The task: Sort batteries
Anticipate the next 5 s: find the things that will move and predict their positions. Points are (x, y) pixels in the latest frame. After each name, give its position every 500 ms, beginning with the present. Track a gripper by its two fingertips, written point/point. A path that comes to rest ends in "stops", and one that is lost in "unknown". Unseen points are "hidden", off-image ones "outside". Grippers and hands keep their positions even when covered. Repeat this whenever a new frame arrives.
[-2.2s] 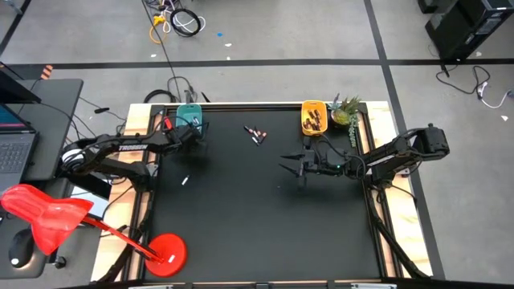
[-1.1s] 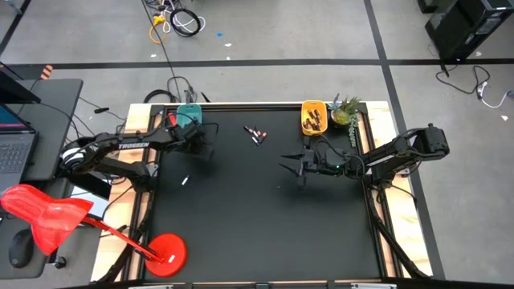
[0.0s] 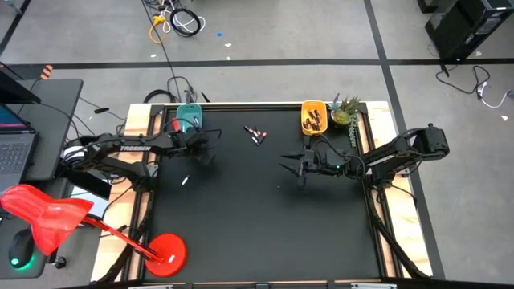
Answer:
left gripper: (205, 150)/(202, 157) (205, 152)/(202, 157) (206, 153)/(204, 157) (206, 145)/(205, 148) (199, 134)/(198, 137) (193, 127)/(192, 132) (191, 127)/(191, 134) (191, 148)/(190, 155) (189, 174)/(184, 182) stops

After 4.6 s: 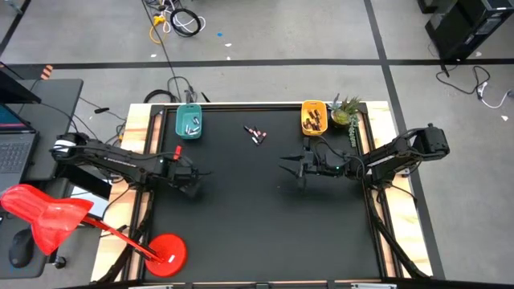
left gripper: (189, 177)/(183, 183) (187, 178)/(185, 181) (193, 172)/(191, 176) (195, 153)/(193, 156) (191, 131)/(191, 135) (192, 125)/(193, 132) (205, 131)/(205, 138) (214, 135)/(214, 143) (217, 138)/(217, 146) (219, 136)/(219, 144) (220, 134)/(220, 142)
right gripper: (279, 157)/(279, 165) (279, 157)/(279, 165) (279, 157)/(279, 165) (279, 157)/(279, 165) (279, 157)/(279, 165) (279, 157)/(279, 165) (281, 156)/(280, 164) (275, 137)/(274, 144) (273, 143)/(272, 152) (302, 128)/(300, 136) (331, 116)/(328, 123)

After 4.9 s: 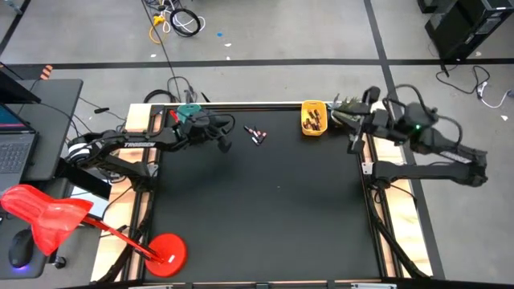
right gripper: (331, 110)/(328, 118) (329, 138)/(328, 143) (323, 164)/(322, 168) (317, 190)/(315, 192) (292, 197)/(292, 201) (262, 187)/(264, 191) (262, 154)/(262, 160) (261, 138)/(261, 145) (258, 133)/(260, 141) stops

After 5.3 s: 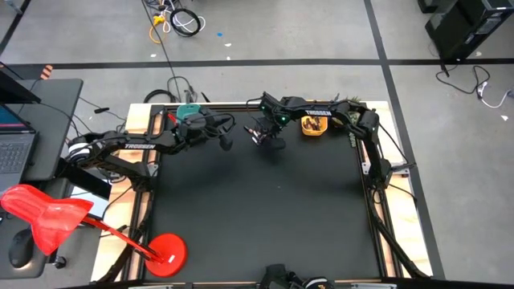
copper and black battery: (262, 137) (262, 137) (262, 137) hidden hidden hidden hidden hidden (312, 123) stops
right gripper: (258, 135)/(263, 140) (258, 135)/(263, 140) (258, 135)/(263, 140) (258, 136)/(263, 140) (260, 136)/(263, 139) (267, 135)/(270, 137) (283, 130)/(286, 132) (309, 120)/(313, 123) (300, 121)/(306, 125) (266, 126)/(273, 129) (260, 129)/(267, 131)

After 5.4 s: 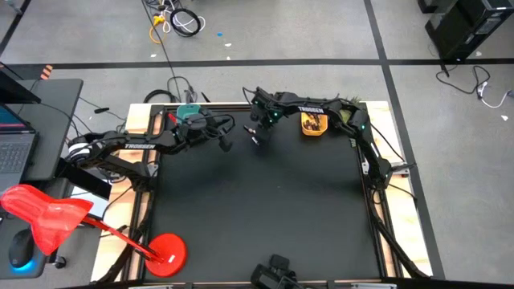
copper and black battery: hidden (263, 132) (267, 133) (271, 134) (275, 134) (279, 134) (282, 135) (286, 135) (288, 136) (291, 136) (295, 136)
left gripper: (221, 132)/(221, 140) (222, 132)/(222, 140) (239, 133)/(237, 141) (245, 130)/(239, 137) (248, 130)/(242, 136) (248, 129)/(243, 134) (246, 128)/(242, 132) (245, 127)/(241, 131) (243, 127)/(240, 131) stops
right gripper: (255, 131)/(262, 133) (263, 132)/(269, 134) (284, 143)/(291, 146) (278, 142)/(285, 145) (278, 140)/(284, 143) (278, 135)/(285, 138) (279, 129)/(285, 131) (279, 124)/(285, 126) (276, 122)/(283, 124) stops

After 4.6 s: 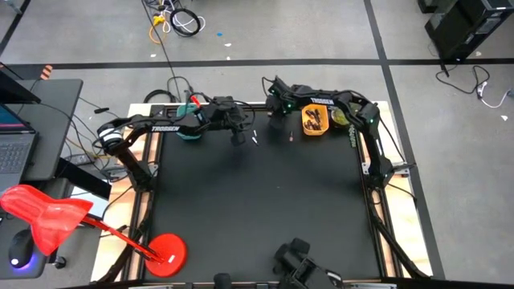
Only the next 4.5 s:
copper and black battery: (292, 136) (296, 137) (300, 137) (304, 138) hidden hidden hidden hidden hidden hidden
right gripper: (273, 120)/(279, 123) (277, 123)/(283, 126) (290, 125)/(297, 127) (308, 126)/(314, 129) (304, 141)/(310, 143) (301, 143)/(307, 145) (296, 144)/(303, 146) (292, 145)/(298, 147) (288, 141)/(294, 144) (283, 144)/(289, 146)

